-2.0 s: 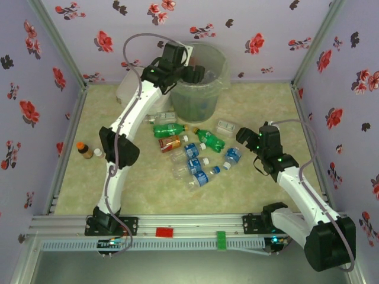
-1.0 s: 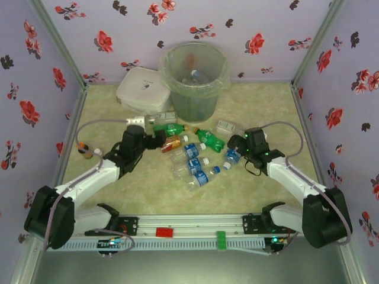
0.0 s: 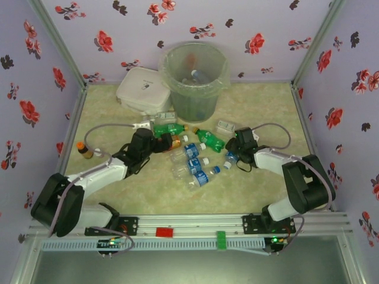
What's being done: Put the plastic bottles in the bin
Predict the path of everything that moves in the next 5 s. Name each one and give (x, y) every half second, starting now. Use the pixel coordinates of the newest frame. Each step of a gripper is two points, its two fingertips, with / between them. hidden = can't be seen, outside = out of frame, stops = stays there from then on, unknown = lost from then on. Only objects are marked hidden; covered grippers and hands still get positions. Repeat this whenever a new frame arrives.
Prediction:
clear bottle with blue label and white cap: (233, 155) (234, 153) (240, 120) (224, 76) (197, 60) (191, 72) (187, 89) (185, 95) stops
clear square bottle with white label: (231, 130) (231, 130) (231, 130) (231, 130) (231, 130) (231, 130) (231, 130) (231, 130) (231, 130) (231, 131) (228, 138)
robot's left gripper: (149, 139)/(168, 136) (157, 140)/(177, 140) (148, 136)/(169, 136) (137, 141)/(157, 138) (134, 144)/(154, 141) (133, 144)/(153, 141) (135, 143)/(155, 141) (143, 138)/(163, 137) (149, 131)/(167, 128) stops
robot's right gripper: (231, 145)/(240, 152) (231, 144)/(240, 149) (236, 111)/(247, 115) (217, 66)/(228, 69) (191, 53)/(200, 56) (183, 48)/(201, 54) (196, 52)/(216, 56) (217, 103)/(239, 104) (222, 129)/(243, 126) (217, 126)/(236, 121) (217, 133)/(234, 127)

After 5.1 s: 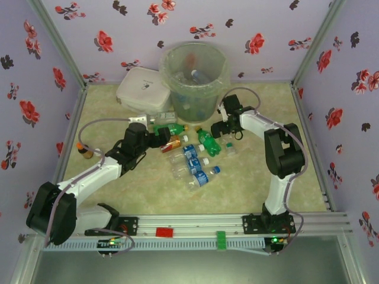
clear square bottle with white label: (227, 140) (228, 140) (232, 129) (225, 99) (202, 62) (193, 67) (193, 72) (196, 74) (198, 77) stops
robot's left gripper: (148, 132)/(166, 130) (147, 133)/(166, 130) (144, 135)/(163, 132) (126, 140)/(145, 133) (125, 148)/(143, 142) (139, 146)/(158, 142) (144, 145)/(163, 143) (160, 142)/(180, 149) (192, 161)/(207, 174) (196, 173)/(209, 183) (194, 176)/(206, 186)
robot's right gripper: (217, 133)/(234, 128) (220, 136)/(232, 132) (223, 125)/(234, 123) (223, 85)/(234, 85) (197, 45)/(207, 46) (185, 55)/(197, 56) (183, 50)/(202, 52) (214, 70)/(237, 72) (242, 124)/(263, 130) (245, 130)/(266, 137) (245, 128)/(265, 136)

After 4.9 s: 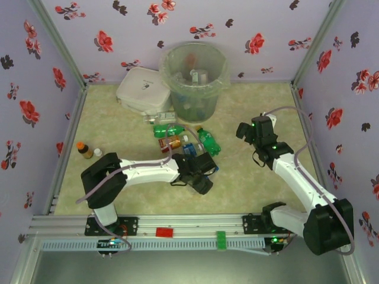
clear bottle with blue label and blue cap: (202, 177) (201, 177) (204, 168) (200, 125) (195, 78) (192, 48) (197, 69) (198, 82) stops
green bottle with yellow cap: (208, 141) (208, 141) (208, 141) (208, 141) (208, 141) (208, 141) (208, 141) (208, 141) (208, 141) (210, 139) (217, 127)
robot's left gripper: (194, 176)/(206, 186) (195, 178)/(204, 187) (198, 170)/(206, 177) (185, 122)/(195, 127) (176, 58)/(187, 62) (187, 50)/(197, 53) (184, 62)/(200, 67) (162, 54)/(185, 61) (141, 106)/(162, 106) (138, 134)/(158, 131) (142, 139)/(162, 137)
robot's right gripper: (245, 128)/(265, 136) (244, 128)/(265, 136) (243, 128)/(263, 136) (233, 126)/(251, 133) (229, 126)/(245, 134) (230, 126)/(246, 135) (230, 127)/(247, 135) (212, 132)/(230, 136) (202, 137)/(218, 135) (204, 145)/(217, 143) (207, 145)/(216, 142)

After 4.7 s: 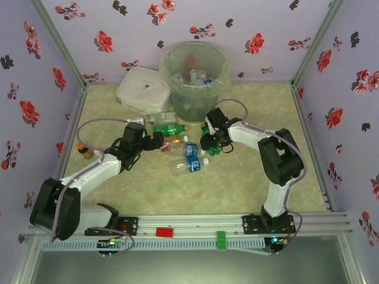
green bottle with yellow cap: (210, 139) (221, 121) (232, 102) (217, 62) (192, 59) (184, 68) (186, 72) stops
robot's left gripper: (139, 138)/(159, 135) (143, 140)/(163, 138) (143, 136)/(163, 137) (138, 143)/(158, 144) (137, 143)/(157, 145) (144, 140)/(163, 143) (167, 141)/(185, 150) (173, 158)/(190, 170) (178, 161)/(194, 173) (180, 167)/(192, 178) (186, 169)/(193, 178)
robot's right gripper: (205, 146)/(217, 143) (209, 143)/(219, 141) (226, 110)/(237, 110) (208, 63)/(219, 64) (186, 63)/(204, 66) (199, 66)/(221, 68) (228, 125)/(249, 129) (231, 153)/(250, 161) (230, 151)/(248, 159) (231, 149)/(249, 156) (231, 148)/(250, 155)

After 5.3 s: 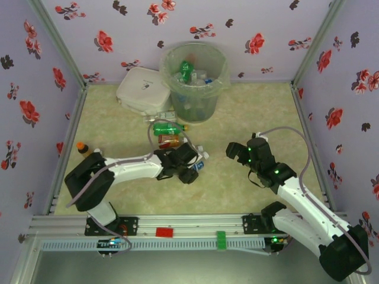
clear bottle with blue label and white cap: (194, 167) (185, 148) (187, 112) (189, 75) (190, 57) (188, 66) (187, 73) stops
clear bottle with blue label and white cap: (184, 153) (184, 153) (184, 153) (184, 153) (184, 153) (184, 153) (184, 153) (184, 153) (185, 152) (187, 153) (195, 155)
robot's left gripper: (186, 167)/(194, 175) (179, 147)/(190, 153) (169, 78)/(181, 82) (179, 50)/(191, 53) (186, 65)/(198, 66) (181, 58)/(200, 60) (161, 75)/(182, 78) (134, 118)/(154, 117) (126, 135)/(146, 132) stops
robot's right gripper: (232, 147)/(251, 154) (228, 142)/(246, 150) (217, 135)/(234, 143) (216, 138)/(232, 146) (219, 136)/(234, 144) (218, 144)/(233, 153) (197, 151)/(212, 159) (179, 147)/(192, 159) (181, 146)/(192, 158) (184, 144)/(196, 154) (195, 146)/(210, 157)

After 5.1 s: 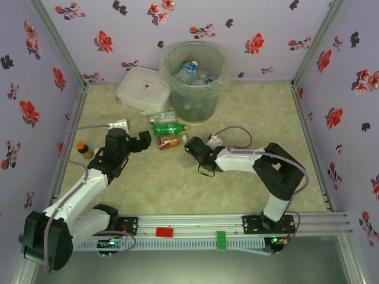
clear bottle with blue label and white cap: (197, 156) (200, 158) (209, 153) (217, 121) (216, 78) (207, 65) (205, 67) (207, 67) stops
robot's left gripper: (126, 137)/(146, 133) (129, 135)/(148, 130) (130, 138)/(148, 132) (131, 137)/(149, 131) (132, 139)/(151, 134) (135, 146)/(152, 142) (136, 145)/(154, 143) (144, 133)/(162, 133) (160, 126)/(177, 129) (167, 134)/(183, 138) (171, 140)/(187, 146)
robot's right gripper: (194, 146)/(209, 158) (198, 149)/(210, 158) (205, 148)/(215, 153) (212, 115)/(222, 120) (214, 61)/(225, 64) (200, 55)/(210, 59) (198, 47)/(217, 53) (213, 82)/(234, 85) (220, 129)/(237, 134) (216, 122)/(232, 128) (215, 122)/(231, 128)

